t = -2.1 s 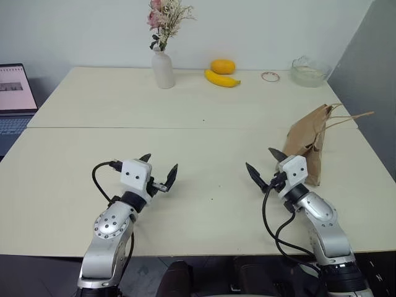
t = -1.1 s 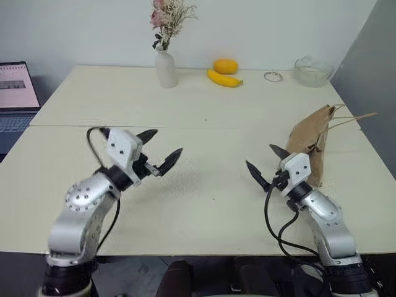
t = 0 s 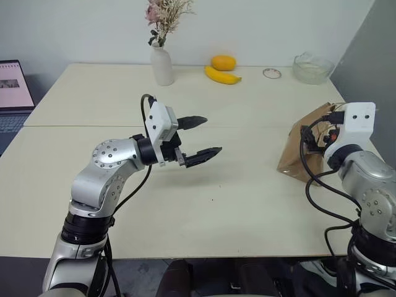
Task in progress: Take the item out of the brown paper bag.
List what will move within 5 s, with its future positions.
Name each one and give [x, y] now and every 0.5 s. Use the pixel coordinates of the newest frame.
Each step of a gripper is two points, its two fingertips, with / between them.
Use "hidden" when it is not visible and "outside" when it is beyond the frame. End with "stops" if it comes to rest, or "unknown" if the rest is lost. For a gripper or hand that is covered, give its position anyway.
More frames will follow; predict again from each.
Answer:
brown paper bag: [304, 146] [305, 146] [306, 145] [313, 133] [296, 117] [242, 103] [200, 102] [203, 118] [203, 121] [206, 122] [211, 123]
left gripper: [207, 119]/[222, 148] [208, 116]/[223, 145] [208, 112]/[223, 142] [203, 114]/[219, 142] [190, 120]/[209, 143] [169, 129]/[192, 146] [144, 137]/[170, 148] [135, 140]/[163, 150] [140, 135]/[168, 146] [142, 131]/[170, 144] [144, 129]/[171, 142]
right gripper: [306, 127]/[335, 119] [318, 118]/[337, 113] [329, 113]/[339, 109] [328, 88]/[333, 85] [297, 60]/[300, 57] [235, 45]/[238, 42] [184, 45]/[187, 42] [184, 70]/[187, 67] [196, 77]/[199, 74] [202, 79]/[206, 74] [205, 83]/[210, 73]

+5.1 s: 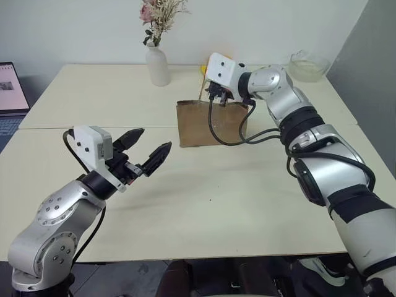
brown paper bag: [212, 123] [217, 123] [217, 123] [215, 124] [215, 124] [215, 122] [217, 122] [219, 128] [221, 142] [222, 152] [222, 152]
left gripper: [144, 129]/[171, 142] [143, 104]/[171, 120] [161, 101]/[179, 113] [183, 105]/[189, 110] [195, 119]/[196, 122] [193, 115]/[194, 118] [191, 95]/[193, 99] [200, 117]/[201, 121] [200, 144]/[200, 150] [204, 163]/[203, 174] [218, 169]/[214, 189]
right gripper: [206, 84]/[210, 73] [236, 95]/[251, 71] [241, 126]/[260, 103] [237, 165]/[258, 143] [240, 181]/[261, 159] [243, 179]/[263, 155] [243, 172]/[264, 150] [244, 179]/[264, 156] [249, 186]/[268, 162] [251, 196]/[268, 171] [245, 212]/[260, 184]

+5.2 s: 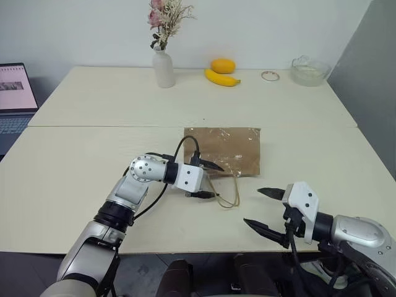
brown paper bag: [222, 152] [222, 151] [222, 149] [223, 147] [225, 145] [225, 145] [225, 145] [223, 146] [222, 147] [221, 145] [217, 143]
left gripper: [224, 171]/[219, 195] [227, 167]/[224, 182] [230, 163]/[228, 166] [229, 132]/[229, 135] [229, 101]/[230, 104] [230, 99]/[232, 102] [233, 103]/[234, 106] [228, 97]/[229, 100] [222, 90]/[224, 94] [220, 87]/[221, 91] [217, 87]/[218, 90]
right gripper: [243, 219]/[257, 190] [235, 217]/[248, 190] [223, 213]/[236, 187] [224, 207]/[232, 192] [224, 201]/[228, 196] [226, 206]/[232, 195] [235, 223]/[241, 201] [227, 197]/[231, 176] [219, 170]/[222, 150] [215, 157]/[218, 138] [213, 154]/[215, 132]

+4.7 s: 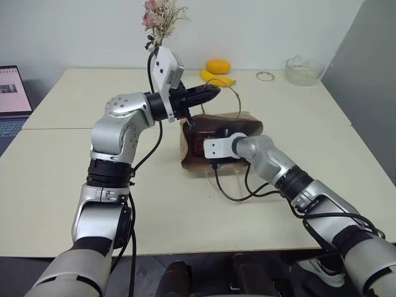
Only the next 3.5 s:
brown paper bag: [220, 143] [215, 144] [208, 145] [206, 144] [206, 142] [208, 140] [209, 137] [211, 135]
red ketchup bottle: [218, 145] [214, 141] [232, 108] [261, 64] [284, 91] [285, 117] [286, 143] [286, 148]
left gripper: [219, 87]/[220, 90] [215, 87]/[217, 89] [212, 87]/[214, 90] [210, 87]/[211, 90] [207, 85]/[210, 90] [203, 83]/[209, 91] [199, 81]/[208, 92] [159, 104]/[179, 119]
right gripper: [215, 156]/[218, 136] [211, 153]/[213, 130] [228, 129]/[237, 100] [253, 95]/[269, 63] [267, 111]/[284, 84] [257, 132]/[276, 105] [246, 152]/[268, 127] [245, 161]/[270, 140]

